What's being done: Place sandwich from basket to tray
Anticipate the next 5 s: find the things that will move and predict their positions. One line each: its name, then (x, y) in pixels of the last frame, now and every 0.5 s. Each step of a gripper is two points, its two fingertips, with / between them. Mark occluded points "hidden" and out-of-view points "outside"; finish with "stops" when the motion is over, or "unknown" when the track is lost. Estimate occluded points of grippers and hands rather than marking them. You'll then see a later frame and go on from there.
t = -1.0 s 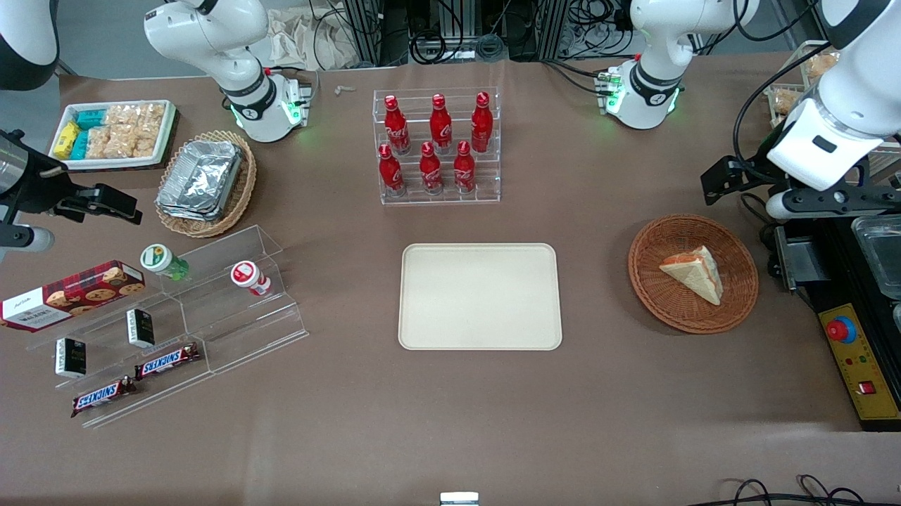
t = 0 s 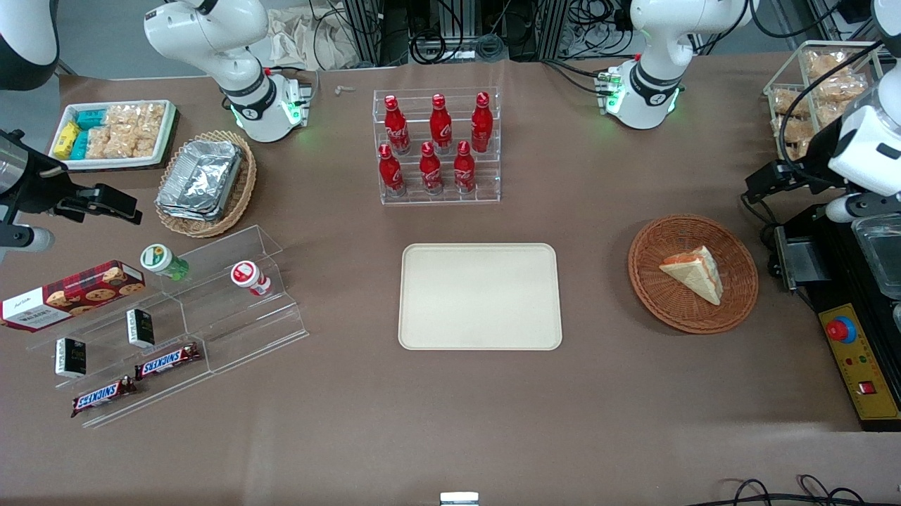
triangular sandwich: (694, 273) (694, 273) (694, 273) (694, 273) (694, 273) (694, 273) (694, 273) (694, 273) (697, 270) (706, 249) (688, 242)
gripper: (750, 199)/(806, 190) (763, 187)/(807, 170) (740, 220)/(772, 196) (718, 260)/(741, 230) (707, 274)/(726, 243) (697, 281)/(716, 251) (690, 287)/(708, 258) (685, 286)/(700, 264) (690, 279)/(698, 268) (704, 252)/(709, 245) (680, 239)/(688, 234)

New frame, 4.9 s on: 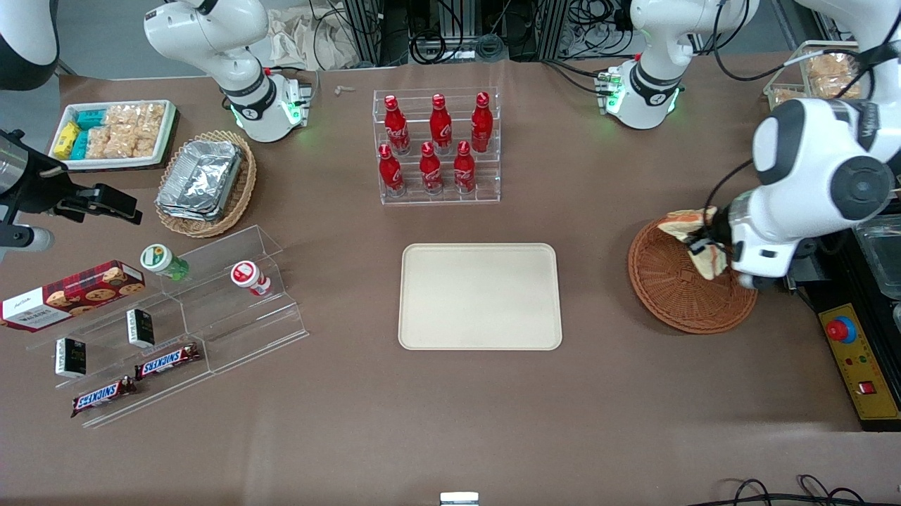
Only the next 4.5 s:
triangular sandwich: (697, 239) (639, 256) (596, 271) (573, 284) (549, 296) (537, 300) stops
gripper: (690, 240)/(698, 234) (627, 236)/(637, 234) (577, 261)/(586, 262) (549, 282)/(558, 284) (541, 293)/(549, 294) (536, 292)/(546, 292) (522, 292)/(556, 296) (532, 286)/(573, 287) (564, 280)/(612, 279) (642, 260)/(695, 260)

